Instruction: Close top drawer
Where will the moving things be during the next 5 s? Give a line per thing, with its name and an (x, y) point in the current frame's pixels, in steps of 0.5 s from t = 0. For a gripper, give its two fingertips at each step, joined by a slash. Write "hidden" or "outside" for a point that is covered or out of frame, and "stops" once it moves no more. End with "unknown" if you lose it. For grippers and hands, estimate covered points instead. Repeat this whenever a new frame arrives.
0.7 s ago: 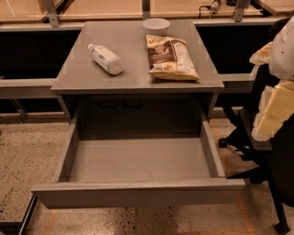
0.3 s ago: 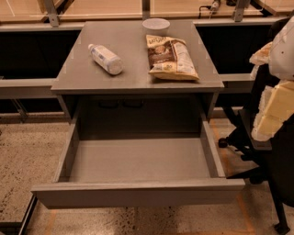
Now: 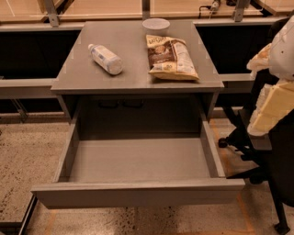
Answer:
grey top drawer: (139, 153) (139, 153) (139, 153) (139, 153) (139, 153) (139, 151) (139, 148) (139, 145) (139, 138) (139, 130) (139, 118)
robot gripper with yellow fingers: (254, 132)/(249, 67) (241, 133)/(238, 105) (232, 144)/(230, 131) (225, 160)/(222, 150) (217, 176)/(214, 169) (214, 189)/(211, 182) (210, 202)/(208, 195) (205, 205)/(204, 197) (200, 186)/(199, 179) (196, 171)/(195, 165) (193, 162)/(192, 156)

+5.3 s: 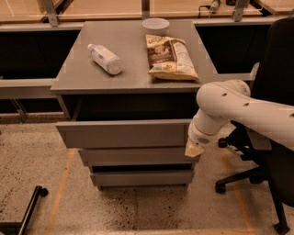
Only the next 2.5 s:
grey top drawer: (139, 112) (139, 111) (139, 111) (139, 106) (139, 106) (139, 104)
robot gripper with yellow fingers: (190, 155)/(189, 150) (188, 153)/(187, 148) (184, 142)/(183, 138) (186, 135)/(185, 131) (186, 136)/(185, 132) (185, 152)/(185, 141)

